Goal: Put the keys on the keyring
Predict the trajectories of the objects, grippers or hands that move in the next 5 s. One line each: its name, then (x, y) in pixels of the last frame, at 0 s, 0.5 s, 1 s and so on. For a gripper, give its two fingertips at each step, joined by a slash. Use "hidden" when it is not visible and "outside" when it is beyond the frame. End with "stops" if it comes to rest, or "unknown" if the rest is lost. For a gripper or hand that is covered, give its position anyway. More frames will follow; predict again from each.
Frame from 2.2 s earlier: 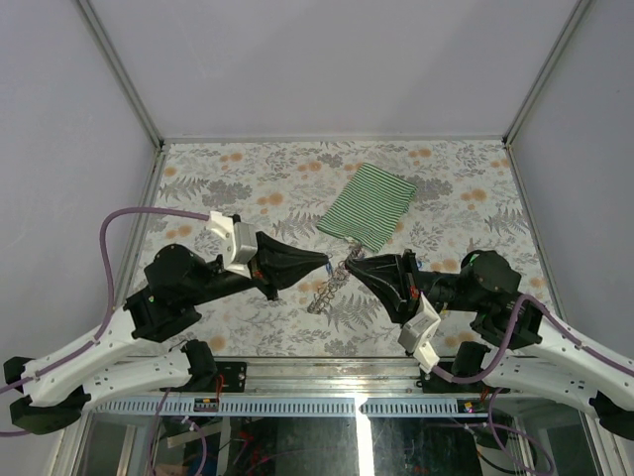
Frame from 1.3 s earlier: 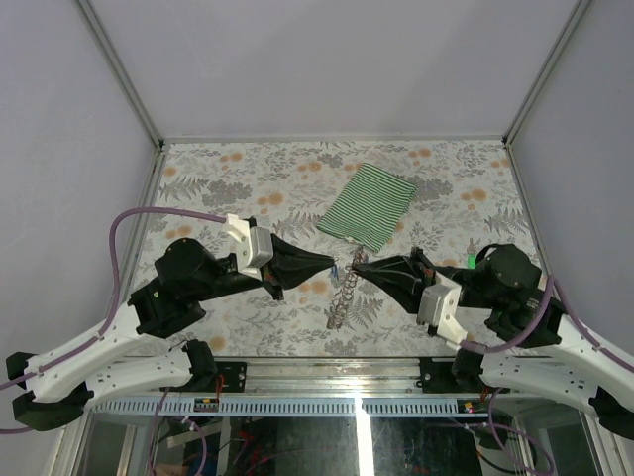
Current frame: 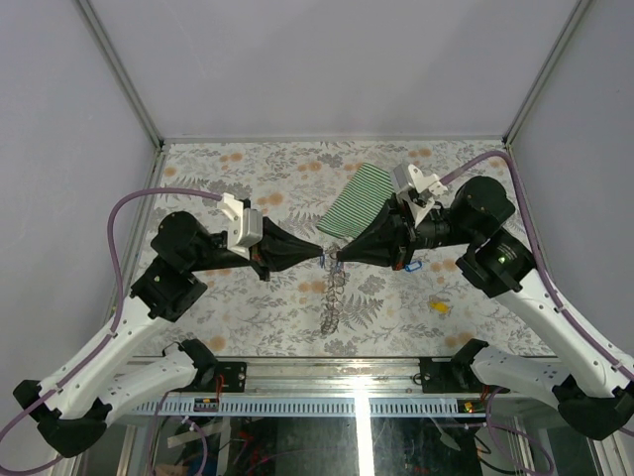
large metal keyring with small rings: (334, 288) (338, 268) (336, 277) (331, 268) (336, 273) (339, 272) (334, 262) (330, 268) (330, 275) stops
second key with blue tag: (340, 265) (344, 236) hidden hidden hidden (341, 250) (339, 240) hidden hidden (341, 258) (340, 257)
robot's right gripper: (339, 254)/(339, 254) (333, 252)/(333, 252) (332, 250)/(332, 250) (331, 247)/(331, 247) (332, 245)/(332, 245) (334, 240)/(334, 240) (335, 230)/(335, 230) (335, 244)/(335, 244) stops

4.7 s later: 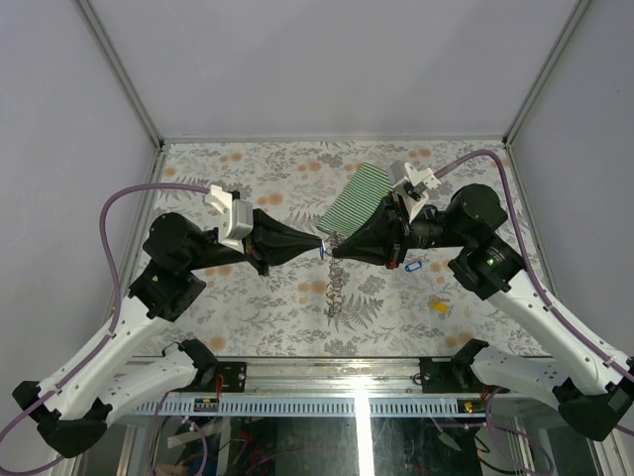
large metal keyring with small rings: (335, 274) (332, 273) (333, 272) (336, 272) (337, 271) (338, 269) (338, 262) (339, 256) (332, 246) (340, 271) (336, 268)
second key with blue tag: (339, 258) (341, 256) (342, 254) (340, 251) (340, 249) (339, 247) hidden hidden (343, 228) (349, 250) hidden
robot's right gripper: (334, 251)/(334, 251) (333, 245)/(333, 245) (333, 245)/(333, 245) (334, 242)/(334, 242) (335, 238)/(335, 238) (334, 235)/(334, 235) (334, 228)/(334, 228) (334, 224)/(334, 224) (338, 211)/(338, 211) (344, 237)/(344, 237) (335, 243)/(335, 243)

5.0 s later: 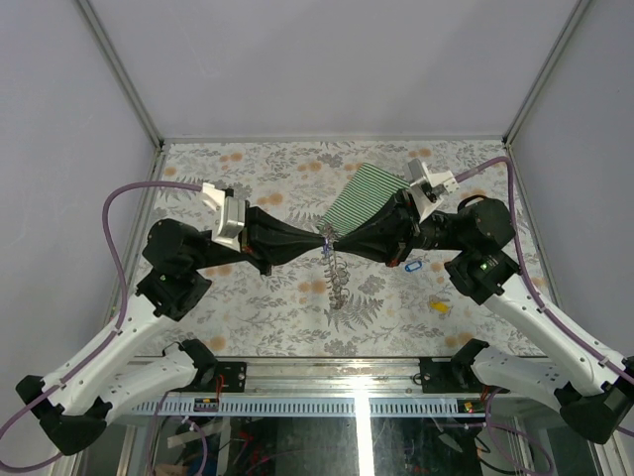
large metal keyring with small rings: (335, 267) (336, 268) (337, 276) (335, 272) (337, 269) (339, 267) (341, 262) (343, 257) (344, 263) (342, 268) (340, 270)
robot's left gripper: (324, 238)/(324, 238) (326, 243)/(326, 243) (326, 243)/(326, 243) (326, 243)/(326, 243) (331, 245)/(331, 245) (333, 248)/(333, 248) (333, 243)/(333, 243) (334, 240)/(334, 243) (323, 234)/(324, 246) (337, 236)/(337, 250) (343, 238)/(343, 249)
robot's right gripper: (335, 243)/(335, 243) (335, 240)/(335, 240) (335, 240)/(335, 240) (338, 235)/(338, 235) (338, 233)/(338, 233) (339, 230)/(339, 230) (340, 226)/(340, 226) (342, 223)/(342, 223) (350, 229)/(350, 229) (349, 234)/(349, 234) (349, 236)/(349, 236)

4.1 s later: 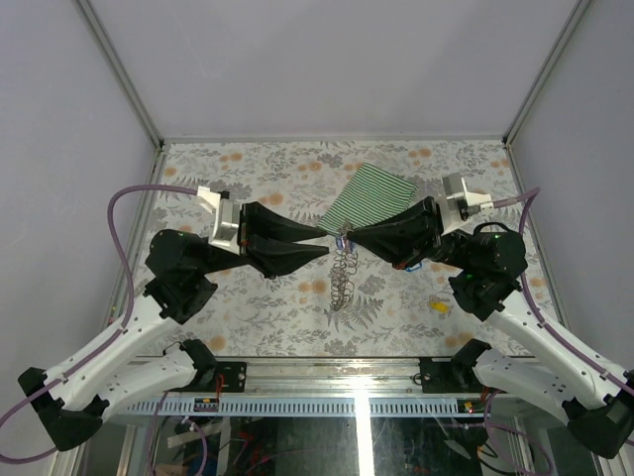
large metal keyring with small rings: (344, 266) (342, 268) (340, 271) (338, 273) (336, 276) (334, 278) (332, 281) (330, 283) (328, 285) (326, 288) (324, 290)
robot's left gripper: (327, 233)/(328, 246) (339, 237)/(339, 250) (343, 238)/(343, 248) (335, 233)/(335, 245) (344, 234)/(344, 244) (346, 237)/(346, 243) (348, 241)/(348, 242) (339, 239)/(339, 239) (323, 250)/(323, 251) (317, 265)/(317, 266) (316, 269)/(316, 270)
robot's right gripper: (350, 232)/(350, 232) (349, 235)/(349, 235) (349, 237)/(349, 237) (350, 237)/(350, 237) (350, 237)/(350, 237) (350, 238)/(350, 238) (351, 239)/(351, 239) (363, 247)/(364, 236) (349, 257)/(351, 245) (333, 267)/(333, 255) (327, 270)/(326, 258)

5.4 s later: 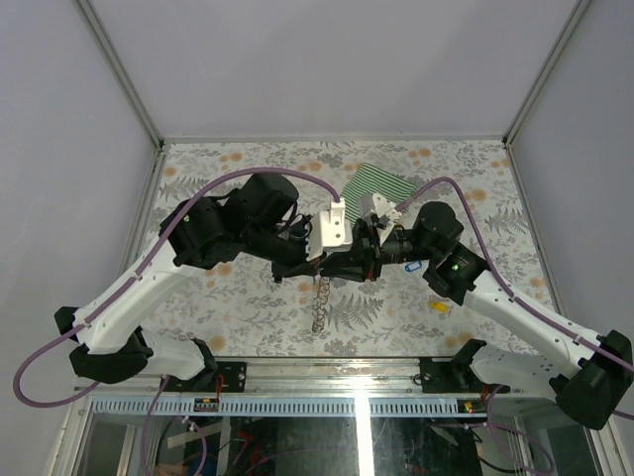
large metal keyring with small rings: (322, 293) (324, 291) (327, 289) (329, 288) (332, 286) (334, 285) (336, 283) (339, 282) (341, 280) (343, 278) (346, 277)
robot's left gripper: (317, 271)/(317, 271) (317, 265)/(318, 270) (313, 257)/(316, 272) (333, 260)/(334, 269) (333, 263)/(333, 274) (336, 267)/(336, 274) (337, 270)/(337, 271) (337, 268)/(337, 268) (340, 264)/(340, 264) (344, 257)/(344, 261) (328, 241)/(330, 254)
robot's right gripper: (320, 272)/(320, 266) (322, 269)/(322, 269) (333, 266)/(333, 266) (336, 266)/(336, 266) (341, 266)/(341, 266) (344, 266)/(344, 266) (344, 266)/(344, 266) (348, 261)/(348, 261) (349, 252)/(349, 252) (350, 243)/(350, 243) (350, 245)/(350, 245)

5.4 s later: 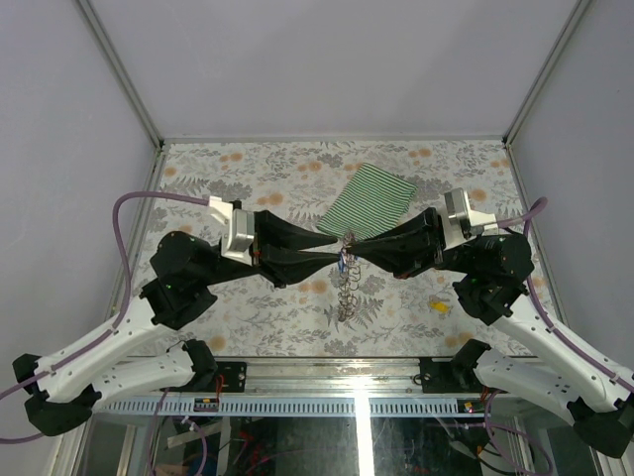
large metal keyring with small rings: (348, 276) (347, 277) (345, 278) (344, 279) (343, 280) (342, 281) (341, 282) (340, 283) stops
second key with blue tag: (349, 257) (350, 258) (351, 260) (351, 261) (352, 263) (353, 264) (354, 266) (355, 267) (356, 269) stops
robot's left gripper: (338, 240)/(340, 253) (348, 245)/(348, 253) (351, 251)/(351, 252) (338, 254)/(338, 254) (326, 262)/(326, 263) (321, 264)/(321, 264) (322, 265)/(322, 265) (322, 264)/(322, 265) (311, 257)/(313, 269) (326, 259)/(327, 271) (331, 262)/(331, 274)
robot's right gripper: (349, 245)/(349, 245) (349, 246)/(349, 246) (351, 249)/(350, 244) (362, 253)/(364, 241) (339, 264)/(340, 254) (332, 266)/(331, 255) (327, 265)/(327, 257) (326, 262)/(326, 262) (335, 258)/(335, 258) (340, 260)/(340, 260) (344, 261)/(344, 261)

